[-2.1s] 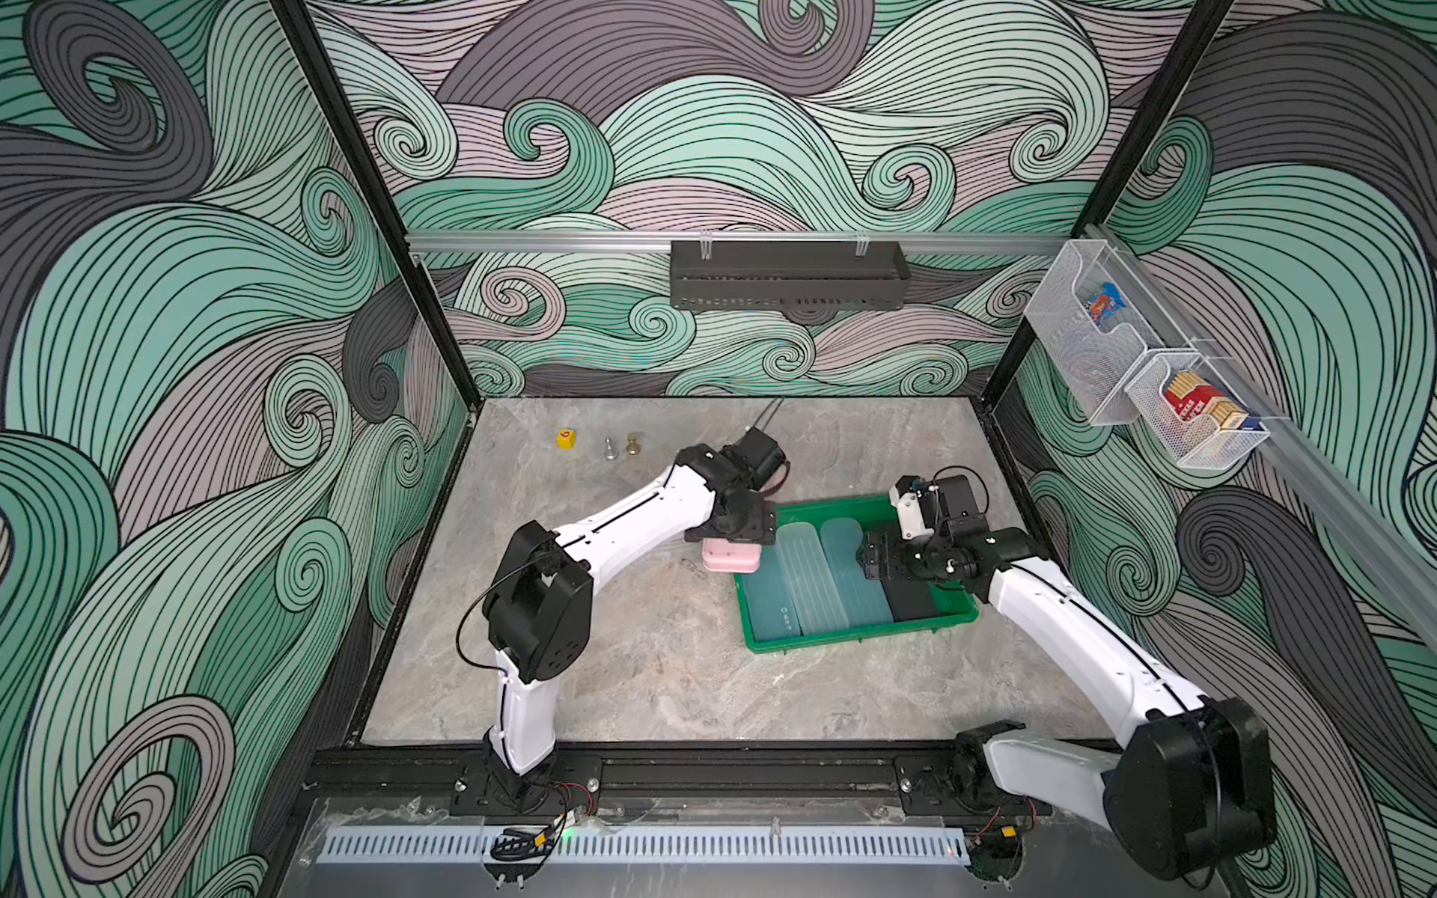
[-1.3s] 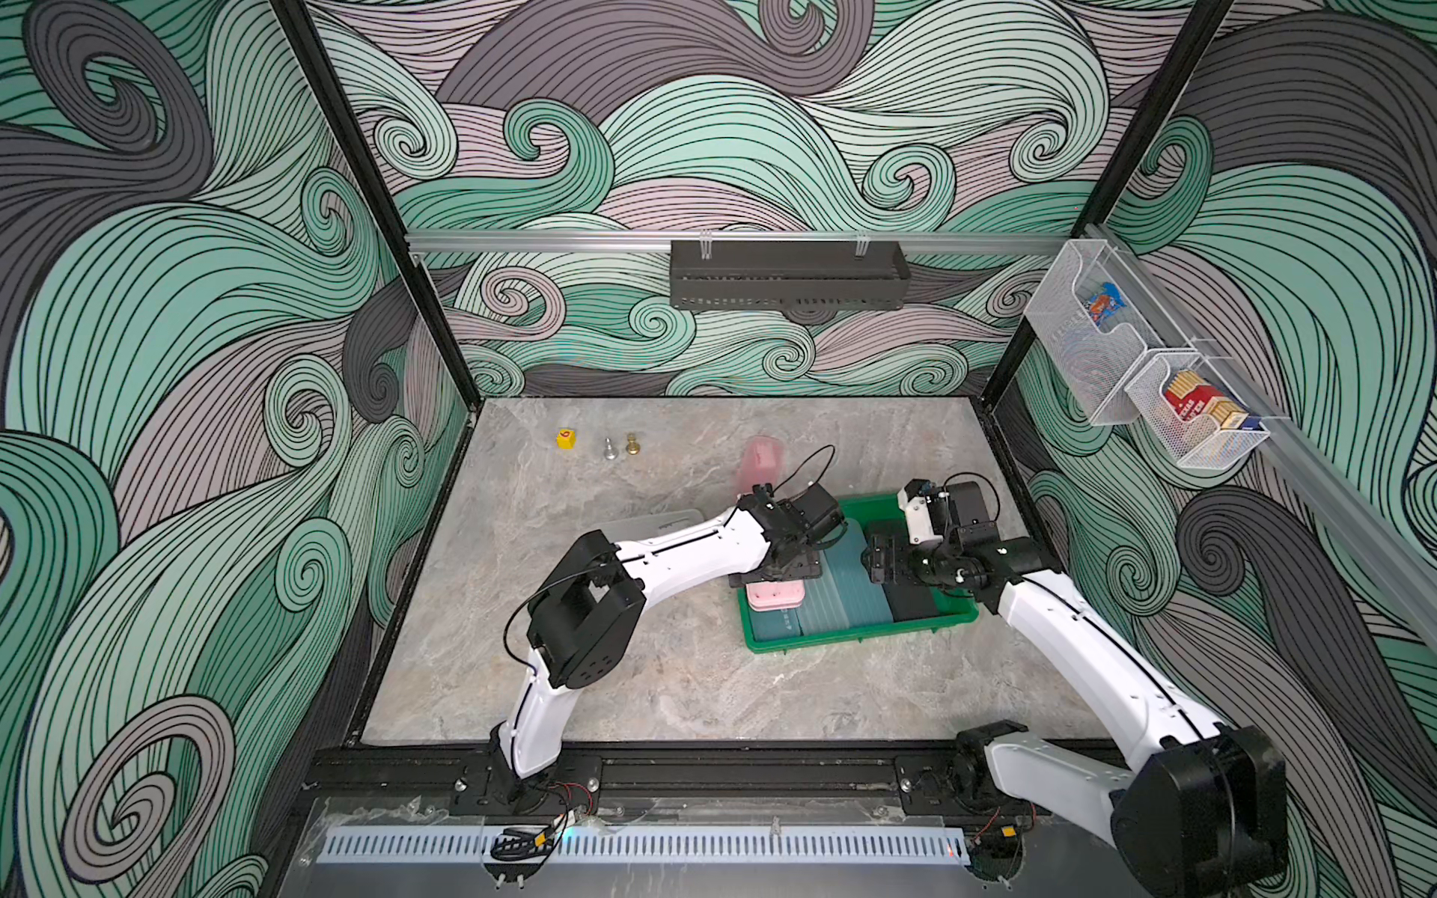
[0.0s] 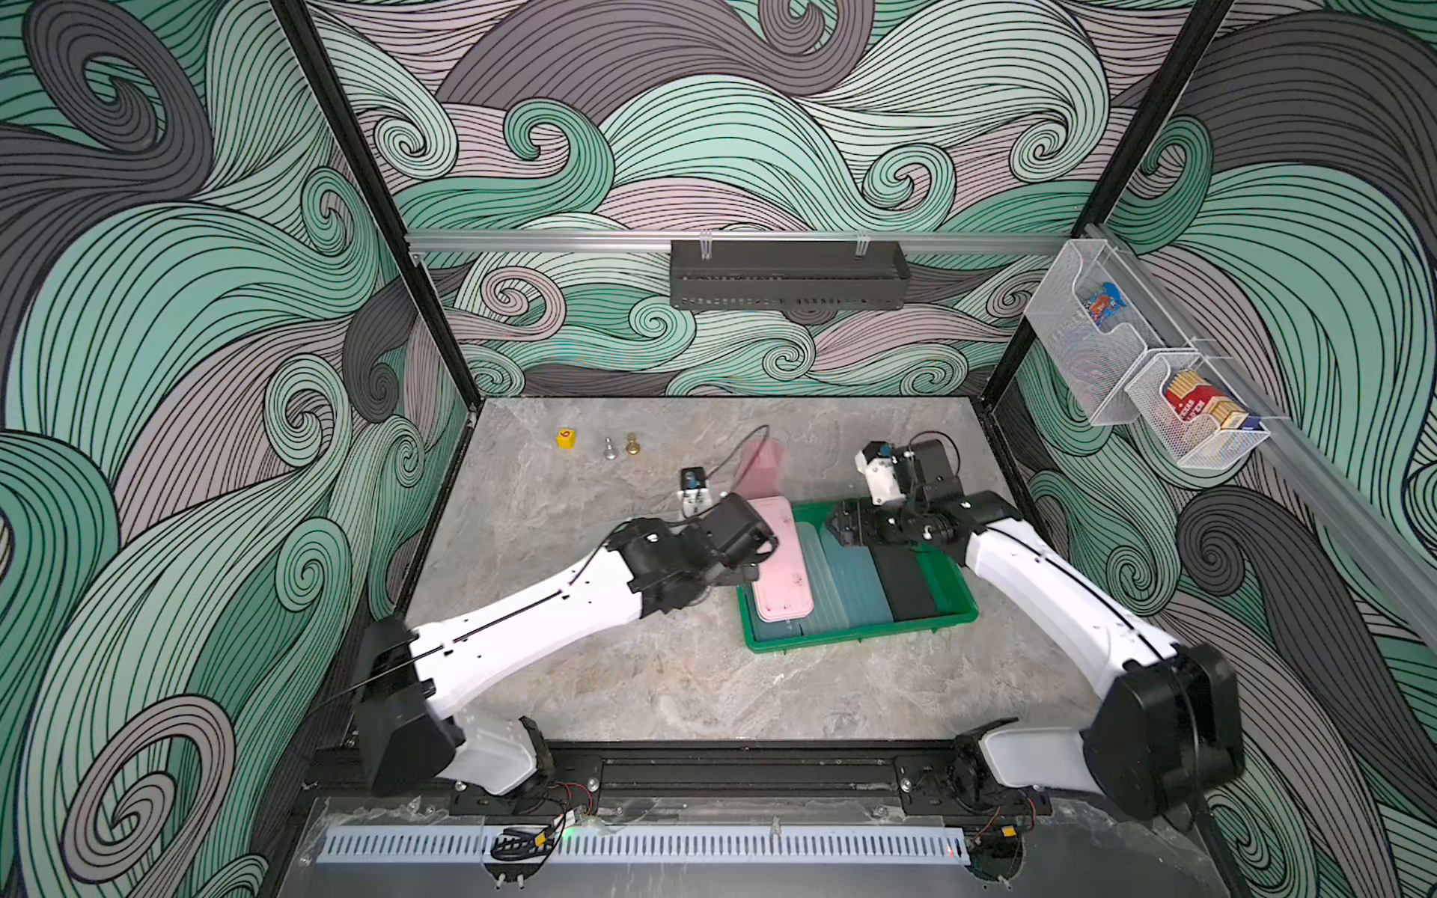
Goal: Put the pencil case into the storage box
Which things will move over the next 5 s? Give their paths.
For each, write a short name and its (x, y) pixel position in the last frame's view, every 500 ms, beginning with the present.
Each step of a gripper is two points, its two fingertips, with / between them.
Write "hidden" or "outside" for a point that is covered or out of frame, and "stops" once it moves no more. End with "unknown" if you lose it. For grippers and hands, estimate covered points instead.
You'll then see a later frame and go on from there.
clear pencil case: (629, 541) (629, 541) (629, 541) (629, 541) (629, 541) (629, 541) (629, 542) (629, 547) (630, 555) (633, 564) (641, 576)
robot's left gripper: (675, 552)/(739, 545) (579, 572)/(640, 558) (587, 580)/(647, 566) (596, 526)/(651, 512) (615, 518)/(666, 523) (630, 514)/(675, 532) (647, 520)/(674, 557) (648, 514)/(673, 550) (642, 511)/(673, 539) (640, 547)/(684, 550) (631, 527)/(679, 525)
robot's right gripper: (827, 523)/(865, 522) (760, 484)/(789, 479) (760, 512)/(790, 504) (790, 518)/(836, 508) (801, 563)/(848, 553) (801, 567)/(847, 557) (802, 569)/(848, 558) (800, 573)/(846, 562) (800, 575)/(846, 564) (804, 576)/(851, 567) (812, 583)/(859, 574)

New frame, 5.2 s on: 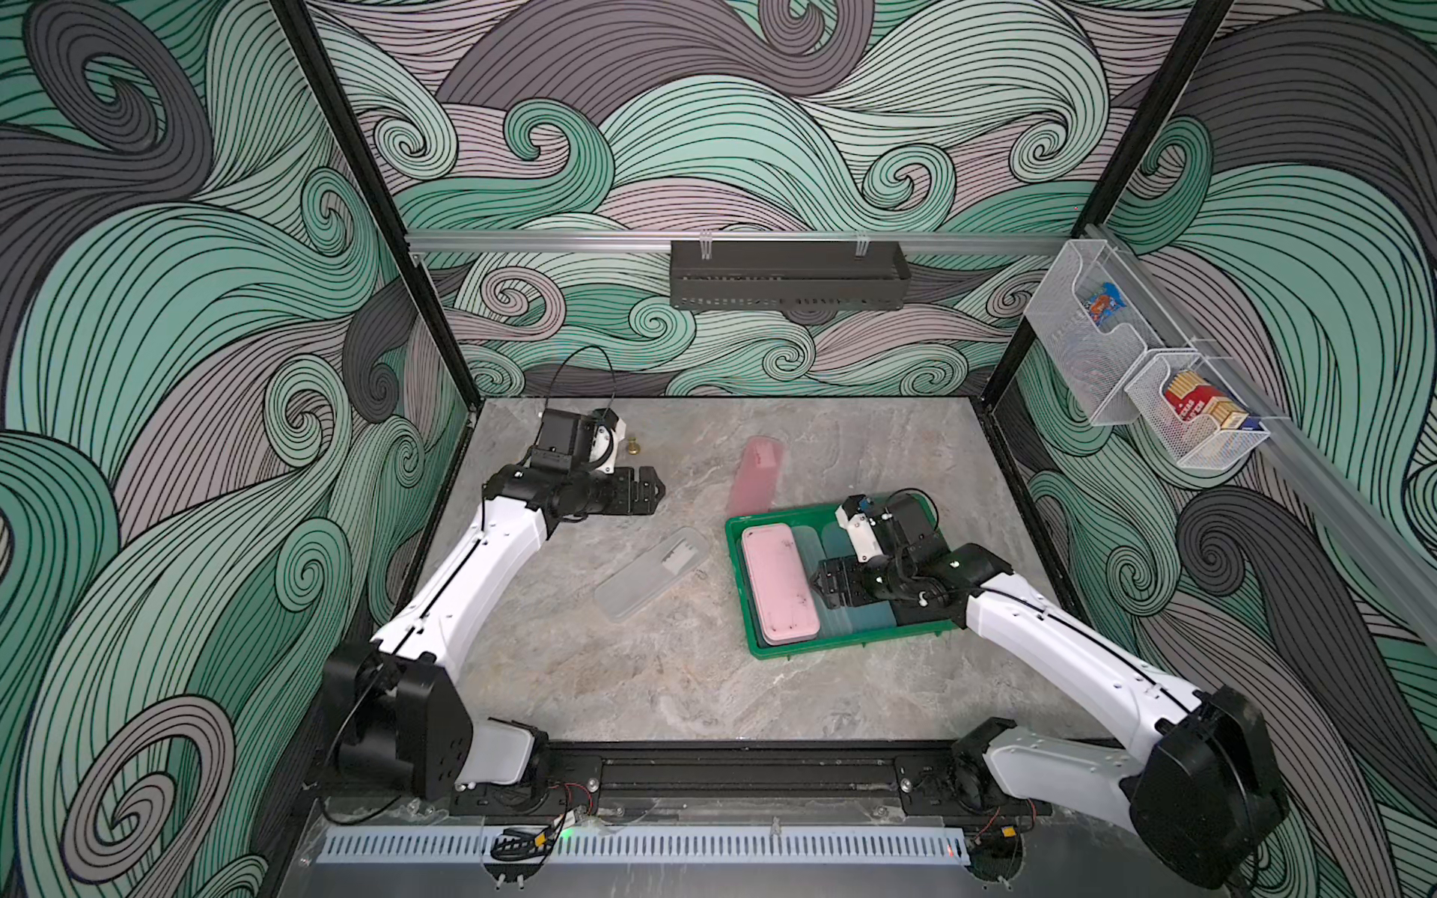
clear pencil case: (644, 581) (644, 581) (644, 581) (644, 581) (644, 581) (644, 581) (646, 581) (679, 579) (759, 571) (826, 565) (844, 570)
robot's left gripper: (611, 493)/(662, 491) (582, 512)/(635, 504) (618, 563)/(668, 566) (629, 557)/(677, 576) (634, 562)/(680, 585) (640, 566)/(675, 581) (637, 577)/(677, 587) (655, 557)/(699, 558) (746, 562)/(790, 557) (824, 552)/(866, 542) (806, 562)/(860, 548)
robot's right gripper: (812, 583)/(859, 574) (814, 586)/(861, 578) (814, 587)/(862, 579) (817, 592)/(865, 583) (820, 592)/(868, 584) (821, 591)/(870, 582) (830, 587)/(880, 581) (842, 579)/(893, 578) (858, 568)/(909, 573) (870, 569)/(921, 579) (872, 570)/(922, 581)

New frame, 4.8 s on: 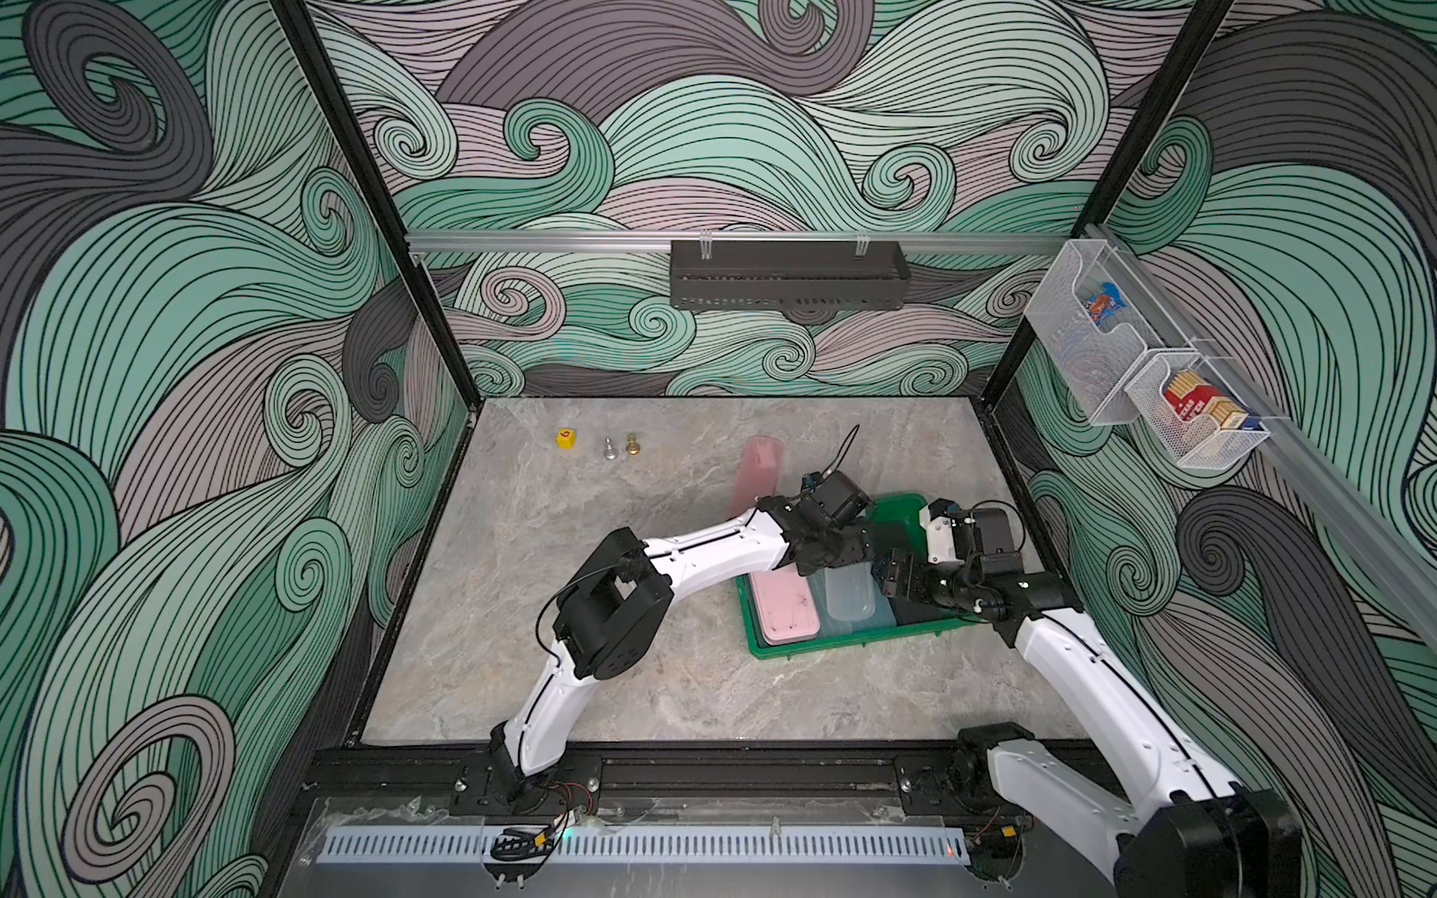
opaque pink pencil case: (779, 581) (779, 581) (779, 581) (779, 581) (779, 581) (777, 581) (777, 581) (775, 581) (733, 580) (686, 578) (674, 577)
clear pencil case: (844, 566) (844, 575) (846, 575) (847, 575) (838, 577) (832, 577) (829, 577) (827, 577) (787, 579) (740, 579) (727, 579)
green storage box: (851, 575) (851, 575) (851, 575) (851, 575) (851, 575) (851, 575) (851, 575) (847, 575) (807, 578) (760, 579) (748, 579)
robot's left gripper: (824, 557)/(868, 545) (809, 549)/(864, 534) (724, 547)/(785, 542) (688, 586)/(747, 586) (688, 599)/(745, 599) (681, 604)/(738, 603) (661, 595)/(717, 590) (650, 597)/(705, 591) (633, 597)/(688, 588) (601, 588)/(657, 576) (586, 600)/(642, 589)
robot's right gripper: (873, 570)/(923, 581) (873, 570)/(923, 581) (863, 569)/(902, 577) (838, 570)/(874, 574) (821, 569)/(856, 570) (808, 567)/(844, 566) (890, 521)/(939, 532) (910, 547)/(952, 560) (865, 575)/(904, 586) (804, 580)/(850, 590) (811, 508)/(867, 517)

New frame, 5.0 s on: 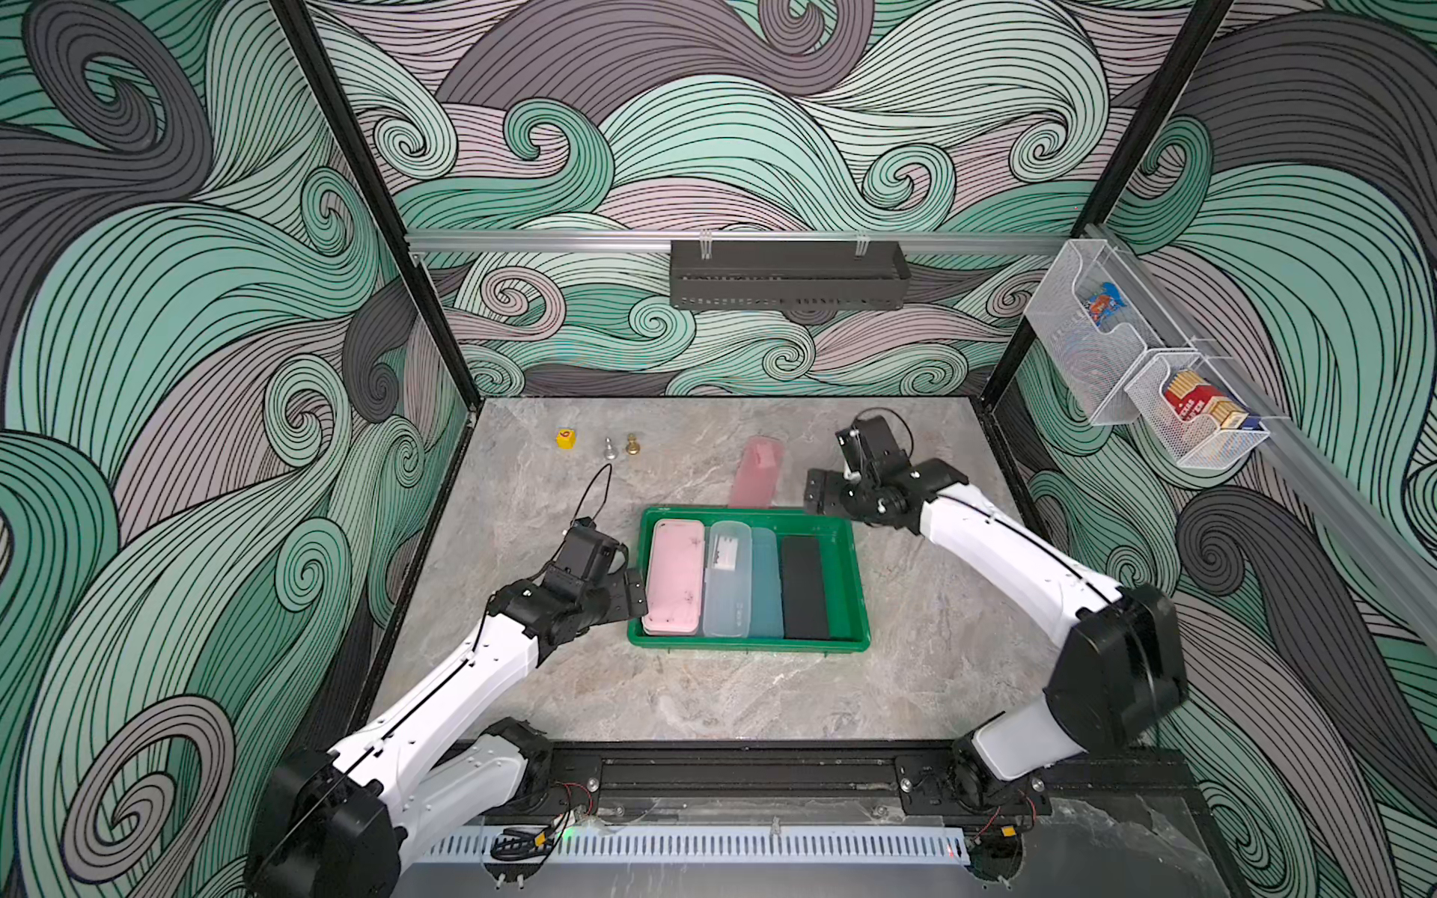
translucent pink pencil case: (757, 476) (757, 476) (757, 476) (757, 476) (793, 476) (858, 494) (890, 503) (890, 503) (895, 503) (858, 548) (826, 572)
robot's right gripper: (806, 496)/(861, 505) (751, 480)/(799, 483) (738, 464)/(784, 470) (738, 464)/(783, 470) (775, 475)/(821, 476) (840, 486)/(889, 488) (863, 502)/(910, 506) (872, 511)/(909, 514) (887, 494)/(927, 498) (836, 555)/(879, 555) (806, 580)/(848, 580)

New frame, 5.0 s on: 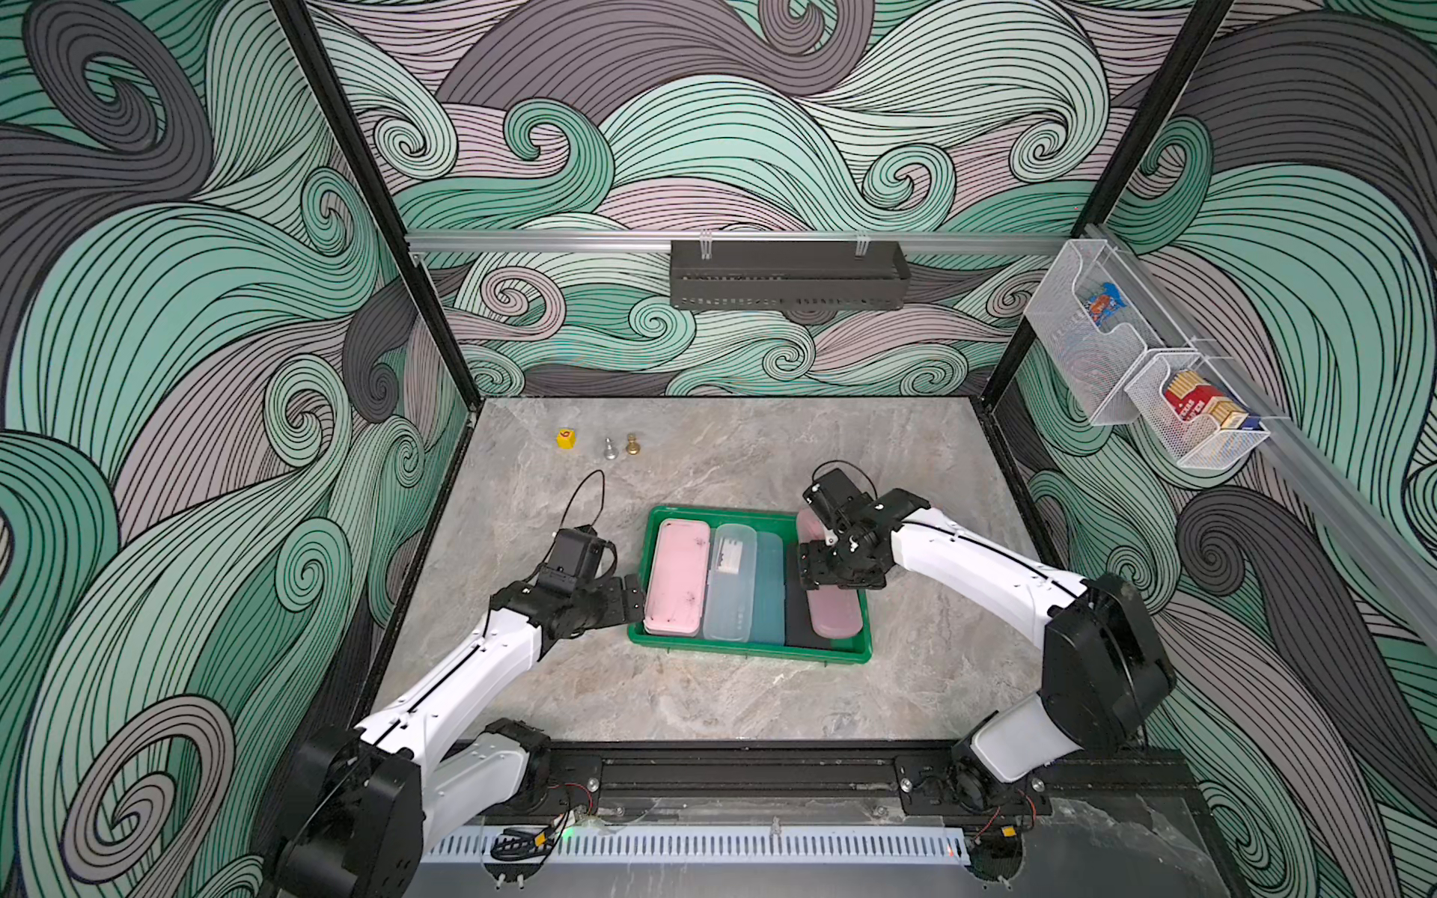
translucent pink pencil case: (826, 572) (799, 584) (793, 586) (783, 586) (779, 586) (779, 582) (781, 572) stops
robot's left gripper: (590, 610)/(643, 598) (590, 610)/(643, 598) (590, 611)/(643, 600) (590, 611)/(643, 600) (589, 611)/(642, 600) (589, 611)/(642, 600) (586, 597)/(640, 586) (549, 548)/(608, 539) (520, 553)/(576, 544) (539, 535)/(589, 529) (546, 513)/(596, 511)
robot's right gripper: (806, 580)/(848, 580) (774, 590)/(822, 589) (768, 592)/(825, 592) (751, 598)/(806, 598) (770, 571)/(824, 574) (778, 542)/(823, 543) (777, 516)/(823, 519) (873, 507)/(927, 514) (889, 532)/(942, 537) (873, 515)/(926, 510) (875, 509)/(928, 504)

